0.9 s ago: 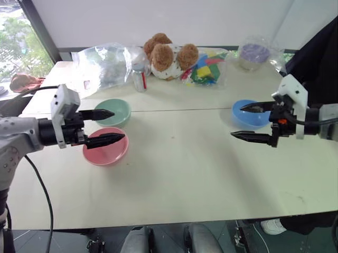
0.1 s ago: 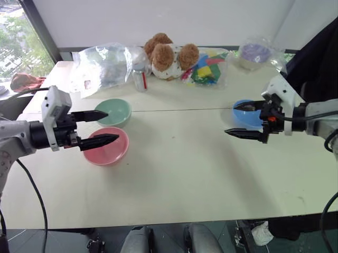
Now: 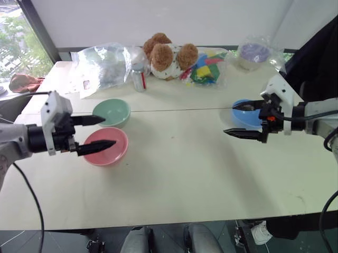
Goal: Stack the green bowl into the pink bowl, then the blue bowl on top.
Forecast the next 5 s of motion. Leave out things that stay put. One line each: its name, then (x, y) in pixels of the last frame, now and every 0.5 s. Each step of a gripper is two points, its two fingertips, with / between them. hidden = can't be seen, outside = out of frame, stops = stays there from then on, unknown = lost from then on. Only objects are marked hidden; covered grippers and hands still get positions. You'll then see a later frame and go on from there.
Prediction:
pink bowl: (106, 147) (106, 147) (111, 144) (158, 147) (185, 148) stops
green bowl: (112, 113) (112, 113) (112, 113) (112, 113) (113, 113) (114, 113) (115, 113) (152, 108) (187, 121) (185, 142) (184, 146)
left gripper: (106, 119)/(117, 142) (106, 152)/(109, 179) (113, 154)/(119, 162) (156, 160)/(155, 167) (176, 152)/(168, 167) (135, 121)/(134, 140) (117, 118)/(119, 130) (147, 119)/(150, 128) (179, 128)/(177, 141) (184, 138)/(170, 159) (166, 135)/(156, 158)
right gripper: (232, 108)/(223, 131) (229, 110)/(221, 133) (234, 121)/(228, 145) (236, 126)/(229, 150) (236, 128)/(228, 152) (229, 124)/(222, 148) (226, 123)/(220, 147) (232, 122)/(225, 145) (238, 121)/(229, 145) (240, 122)/(230, 146) (238, 119)/(229, 138)

